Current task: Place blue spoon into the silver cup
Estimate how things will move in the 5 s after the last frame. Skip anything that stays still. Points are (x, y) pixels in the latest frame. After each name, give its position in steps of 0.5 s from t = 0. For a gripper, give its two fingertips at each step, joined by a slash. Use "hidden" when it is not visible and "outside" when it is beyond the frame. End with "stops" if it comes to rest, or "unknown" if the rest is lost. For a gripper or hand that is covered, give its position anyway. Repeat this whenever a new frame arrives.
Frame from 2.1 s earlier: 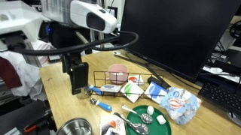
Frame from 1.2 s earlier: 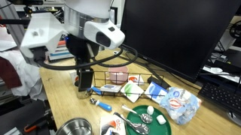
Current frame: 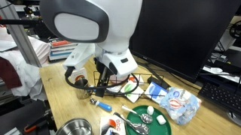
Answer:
robot gripper: (99, 96)/(101, 87) (100, 104)/(103, 95) (98, 109)/(101, 99) (89, 113)/(96, 102) (93, 116)/(99, 105) (99, 116)/(104, 105) (102, 116)/(107, 106) (103, 115)/(107, 107) (103, 113)/(106, 108) (103, 110)/(106, 105) (103, 106)/(105, 102)

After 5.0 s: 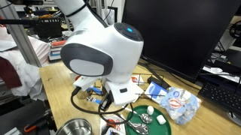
blue-handled spoon: (98, 101) (100, 97) (96, 91) (93, 82) (90, 73) (89, 71) (89, 71) (82, 72) (76, 72) (99, 73) (101, 73)
robot gripper: (103, 106)/(105, 102) (105, 100)/(106, 96) (102, 93)/(103, 90) (99, 81)/(99, 78) (96, 69)/(95, 66) (96, 67)/(94, 64) (95, 66)/(93, 64) (88, 67)/(85, 65) (81, 67)/(79, 66) (105, 69)/(102, 67) (107, 68)/(104, 66)

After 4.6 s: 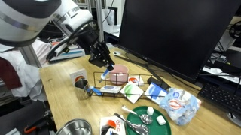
blue-handled spoon: (105, 74) (101, 72) (94, 74) (90, 78) (89, 79) (89, 79) (89, 79) (88, 79) (87, 79) (85, 80) (84, 85)
robot gripper: (111, 69)/(108, 67) (106, 67)/(103, 65) (101, 68)/(98, 66) (98, 73)/(95, 70) (97, 74)/(95, 72) (98, 74)/(95, 72) (98, 73)/(95, 71) (97, 73)/(93, 70) (95, 73)/(90, 69) (94, 73)/(86, 67) (94, 74)/(83, 64)

